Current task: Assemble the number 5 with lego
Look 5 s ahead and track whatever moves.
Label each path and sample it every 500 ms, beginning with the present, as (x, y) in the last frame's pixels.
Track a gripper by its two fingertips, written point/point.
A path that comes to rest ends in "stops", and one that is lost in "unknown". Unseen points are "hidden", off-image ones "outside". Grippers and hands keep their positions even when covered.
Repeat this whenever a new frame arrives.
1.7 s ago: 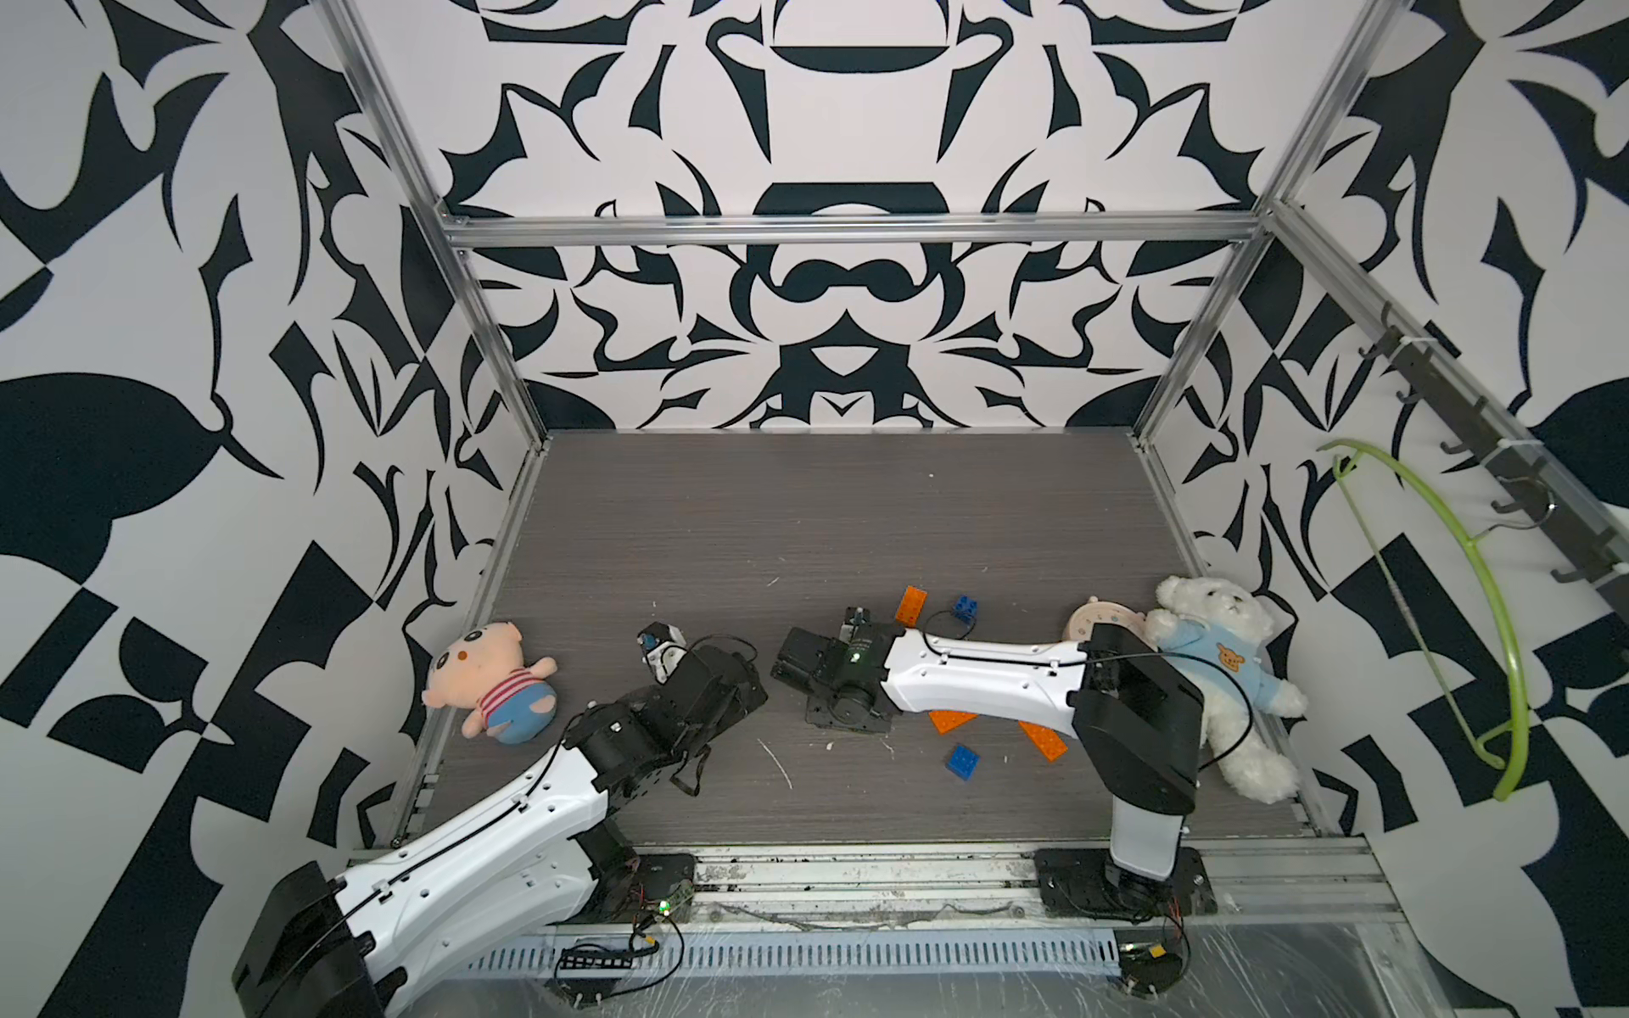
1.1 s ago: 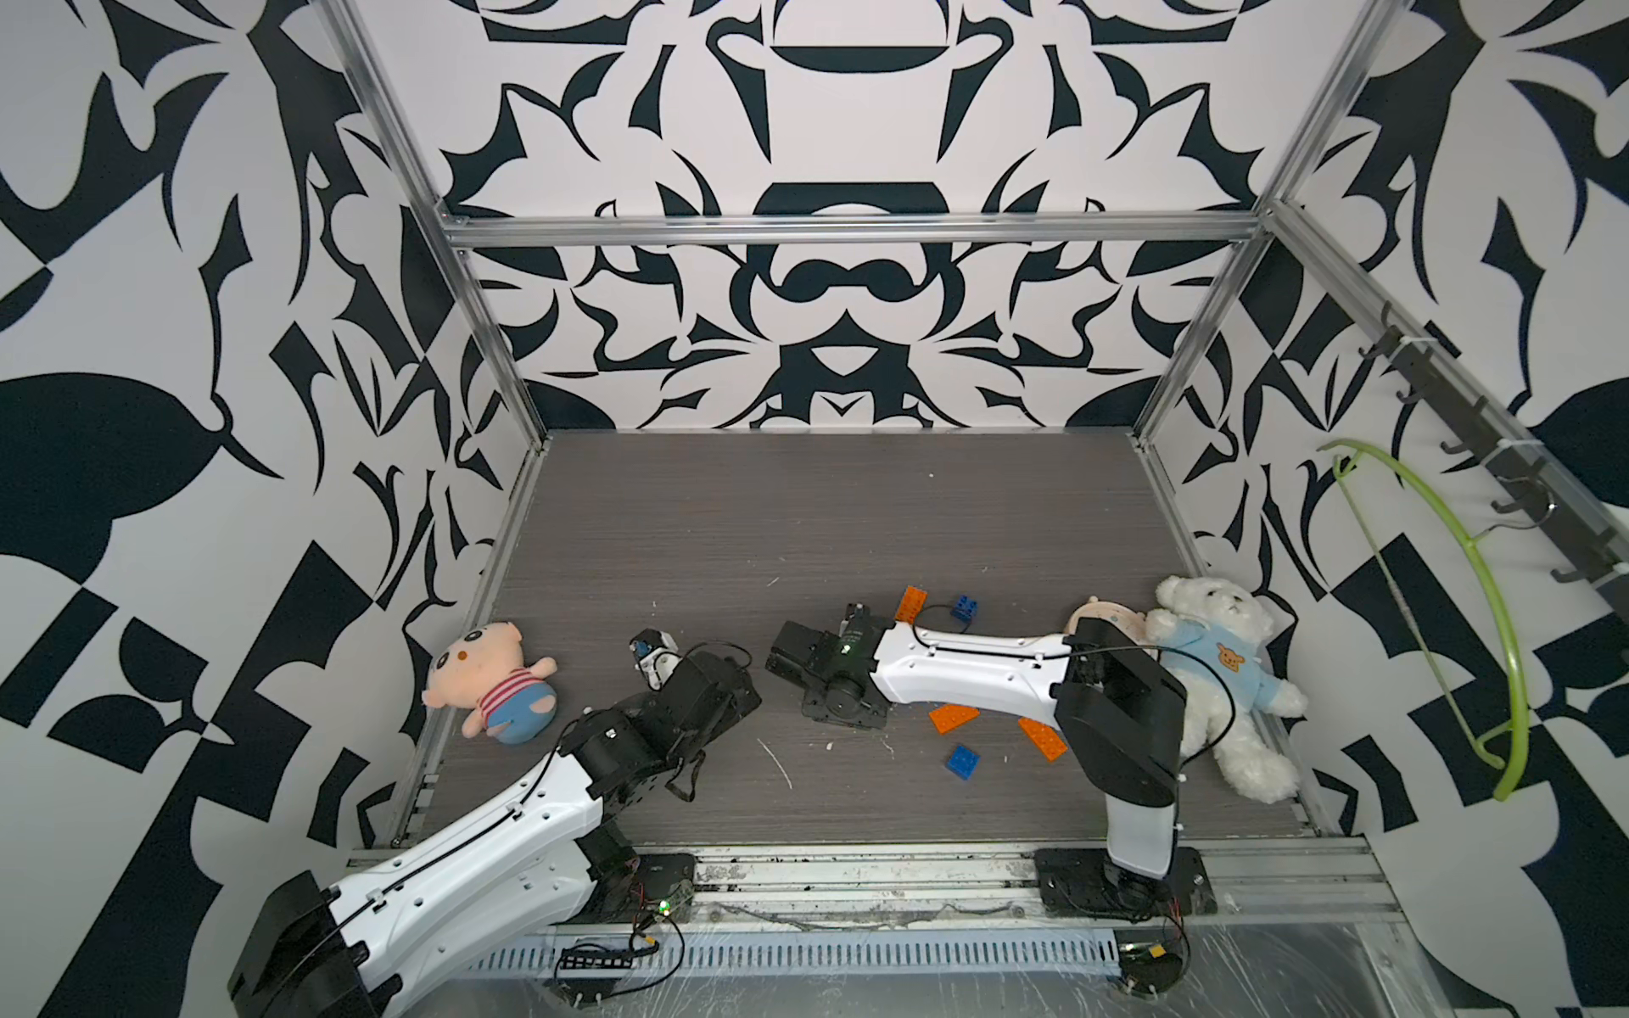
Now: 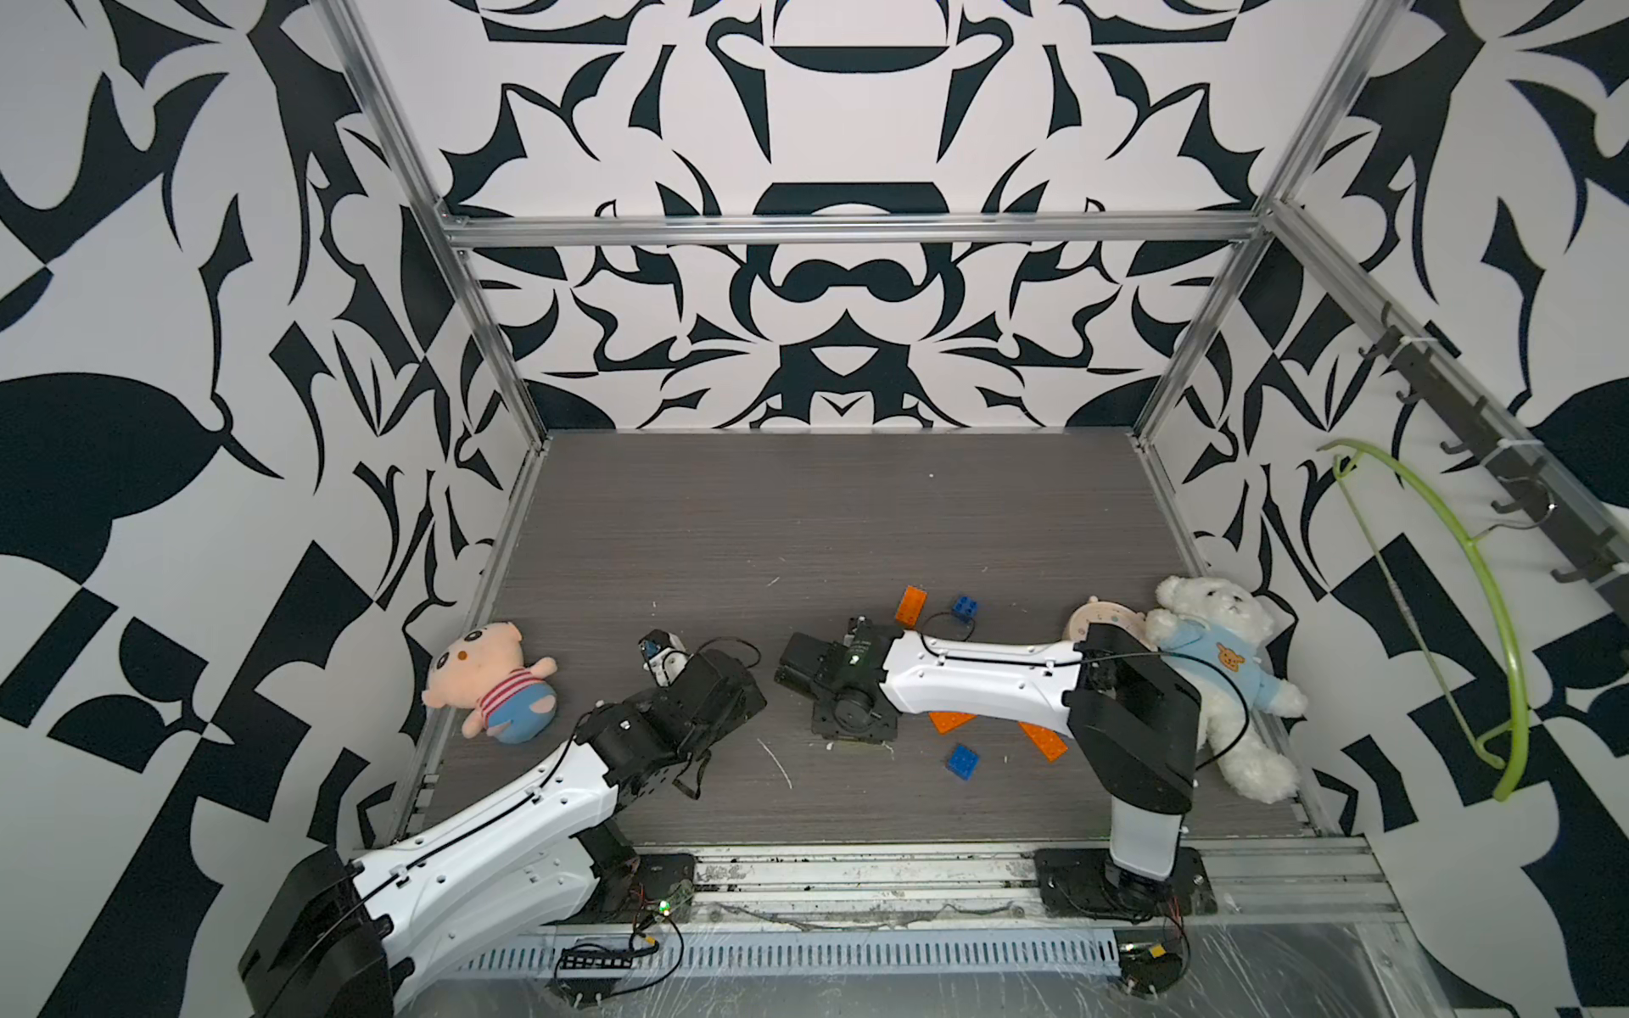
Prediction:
left gripper: (764, 702)/(751, 672) (764, 702)/(751, 672) (769, 702)/(757, 671) (790, 697)/(780, 667) (797, 697)/(786, 667) (795, 696)/(784, 666) (792, 695)/(782, 664) (793, 695)/(783, 664) (804, 704)/(796, 672) (849, 750)/(852, 709) (876, 777)/(890, 732)
right gripper: (820, 736)/(848, 738) (820, 736)/(848, 738) (825, 738)/(853, 738) (842, 739)/(870, 736) (839, 743)/(867, 741) (836, 742)/(864, 740) (839, 740)/(867, 737) (848, 737)/(877, 735) (864, 733)/(895, 731) (904, 724)/(934, 723) (913, 727)/(943, 722)

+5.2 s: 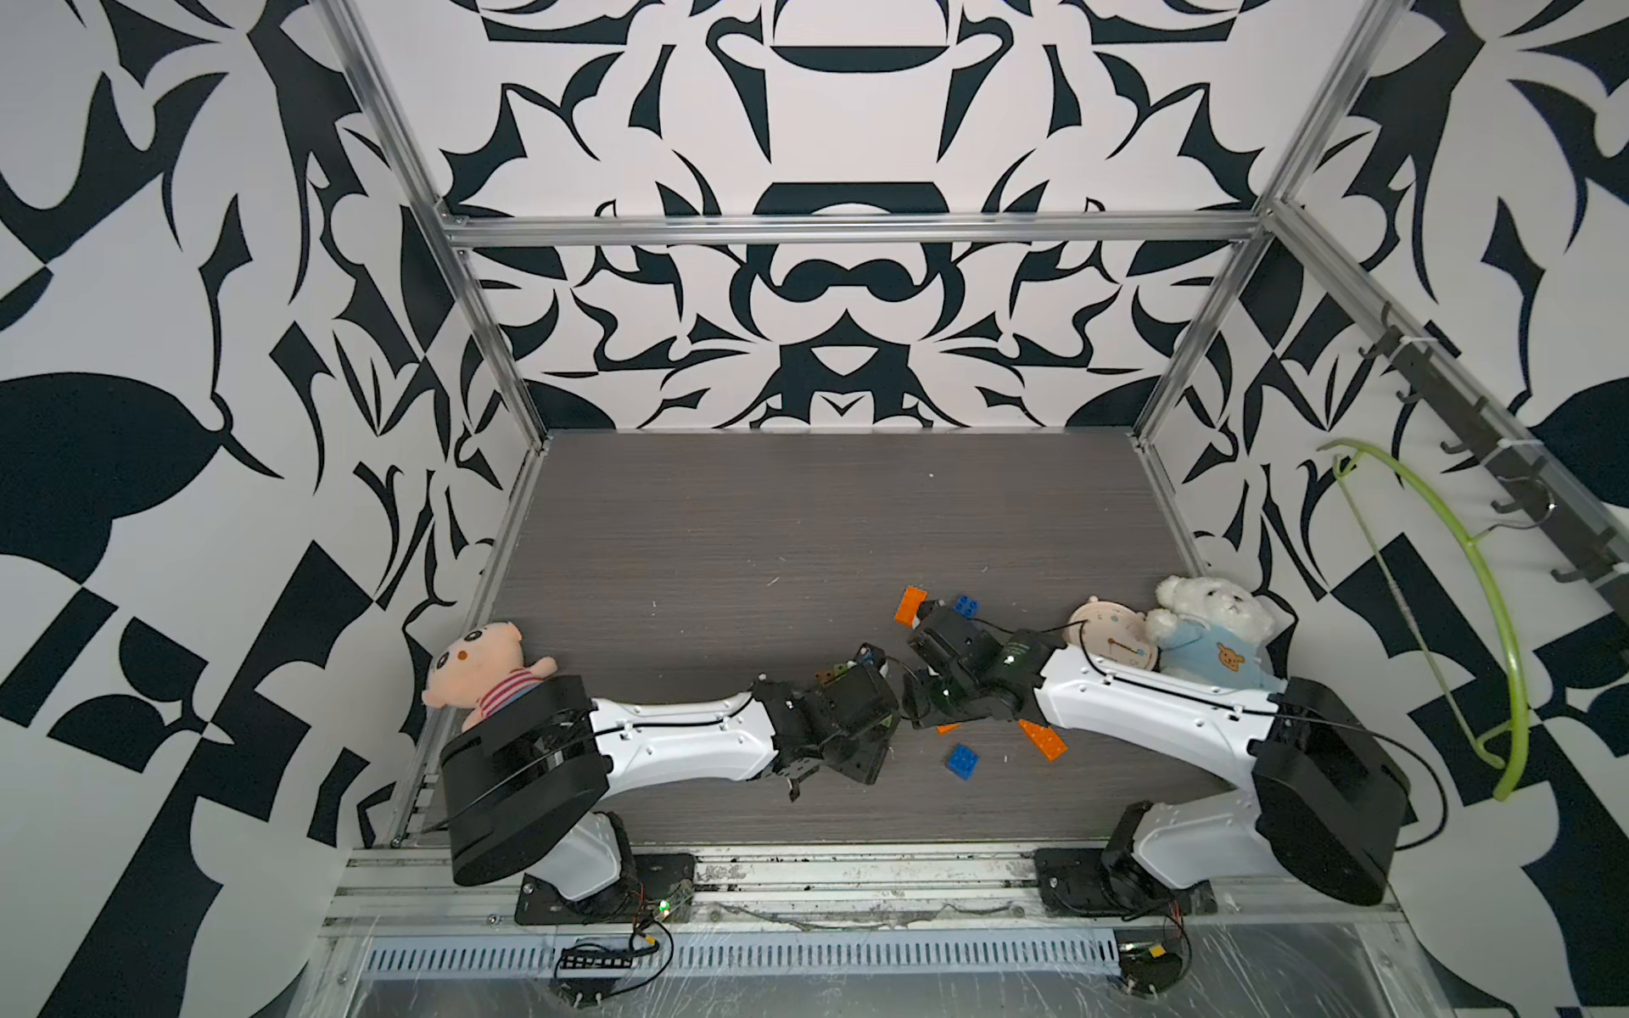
long green lego brick: hidden (878, 730) (865, 729) (855, 728) (851, 729) (845, 723) hidden hidden hidden hidden hidden
left gripper: (876, 774)/(893, 730) (873, 771)/(893, 730) (856, 760)/(871, 732) (842, 752)/(852, 733) (837, 752)/(848, 732) (815, 731)/(825, 709) (758, 712)/(756, 675) (712, 721)/(705, 684) (720, 721)/(710, 686) (732, 717)/(723, 683) (769, 710)/(763, 674)
right gripper: (911, 725)/(942, 720) (914, 725)/(944, 720) (902, 718)/(929, 724) (892, 713)/(915, 728) (884, 715)/(907, 730) (864, 717)/(887, 735) (820, 728)/(844, 754) (807, 732)/(831, 759) (810, 734)/(834, 752) (817, 743)/(846, 742) (848, 734)/(879, 733)

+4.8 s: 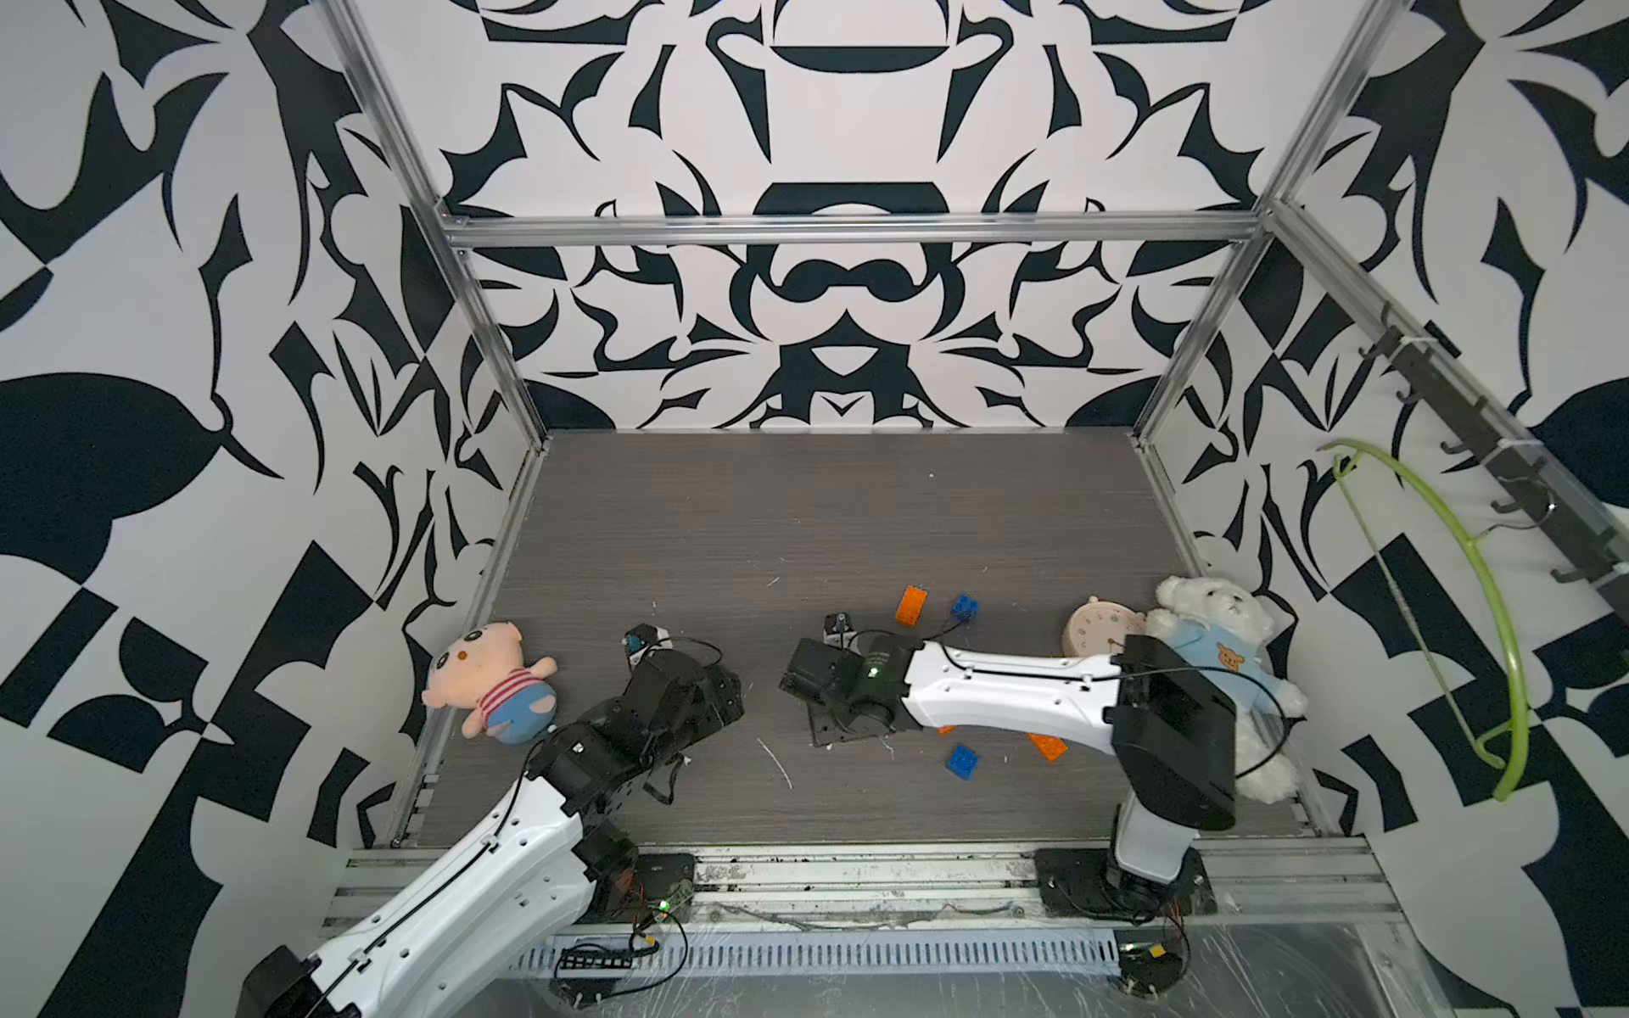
left gripper: (738, 713)/(730, 680) (830, 705)/(827, 664) (863, 718)/(866, 680) (865, 718)/(868, 680) (865, 717)/(867, 679) (855, 713)/(854, 674) (819, 709)/(811, 668) (793, 714)/(784, 673) stops
right gripper: (814, 741)/(848, 738) (914, 720)/(942, 723) (926, 724)/(954, 718) (928, 732)/(953, 720) (932, 730)/(954, 718) (926, 726)/(949, 715) (890, 725)/(917, 718) (850, 735)/(879, 729) (832, 738)/(863, 730) stops

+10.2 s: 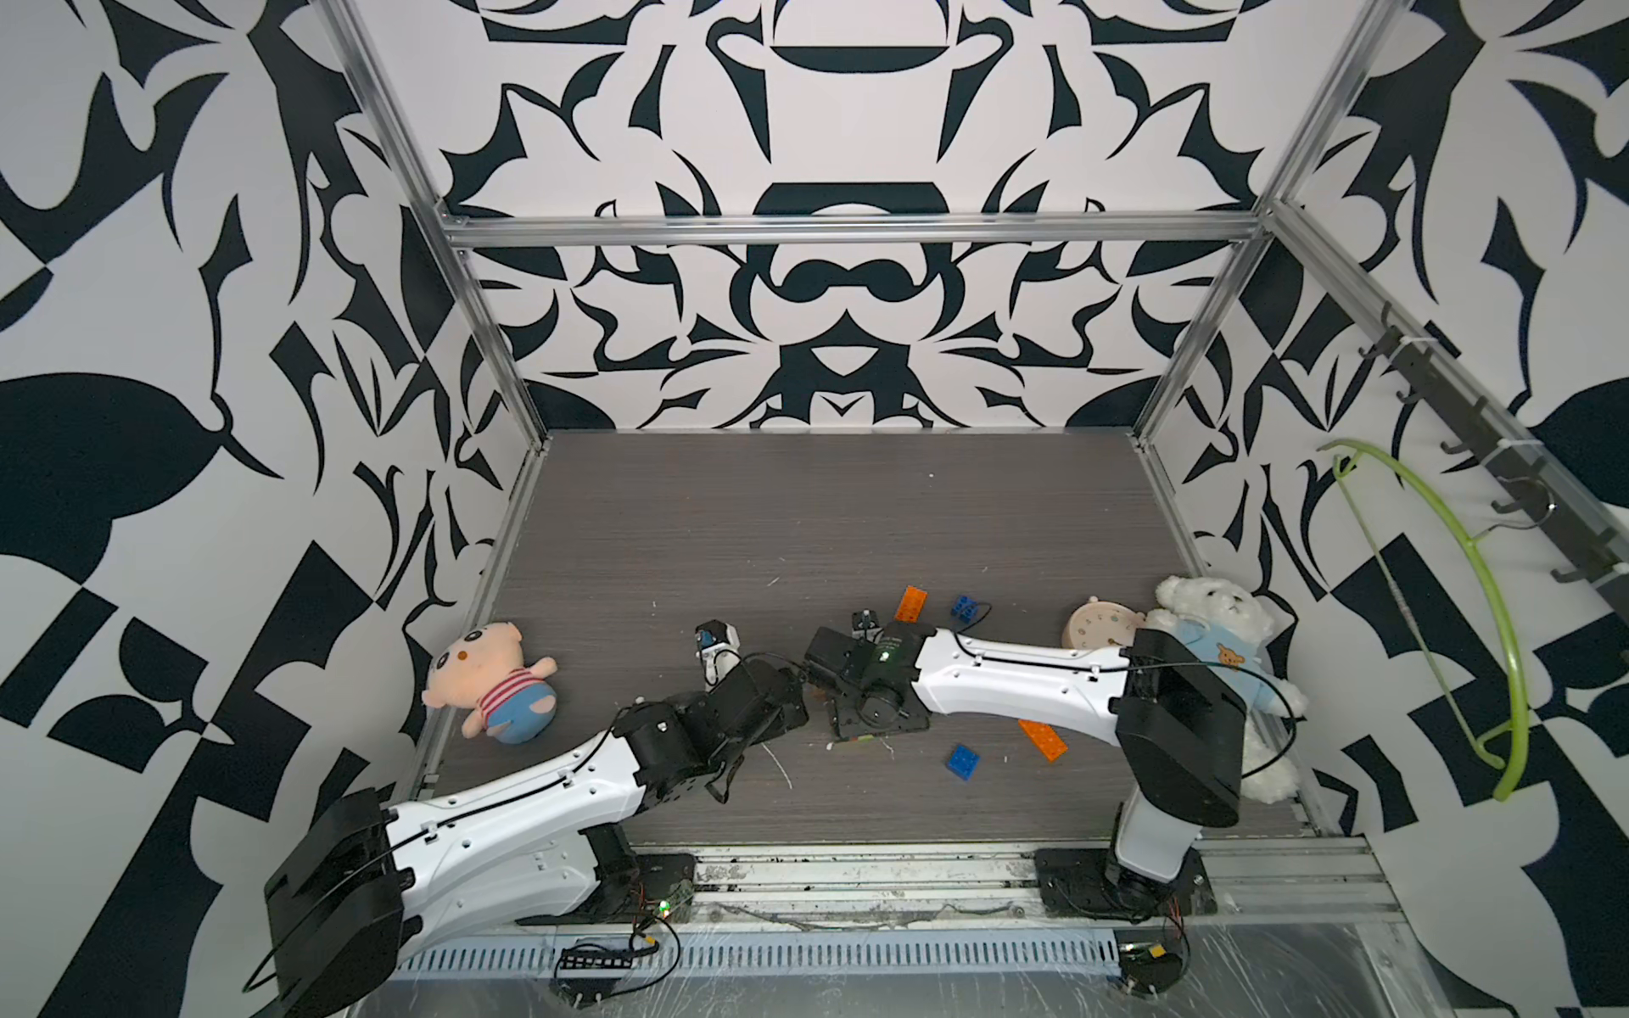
left gripper: (804, 720)/(794, 680) (800, 713)/(788, 672) (791, 717)/(778, 676) (783, 723)/(771, 682) (781, 725)/(771, 685) (781, 725)/(773, 685) (784, 725)/(776, 685) (780, 702)/(773, 665) (776, 678)/(770, 645) (772, 654)/(760, 627) (775, 643)/(758, 617)
right gripper: (837, 738)/(868, 730) (839, 738)/(869, 732) (833, 745)/(866, 738) (827, 750)/(863, 742) (827, 748)/(863, 741) (827, 748)/(863, 741) (825, 748)/(860, 741) (826, 720)/(860, 713) (827, 691)/(860, 686) (819, 678)/(852, 673) (806, 684)/(839, 678)

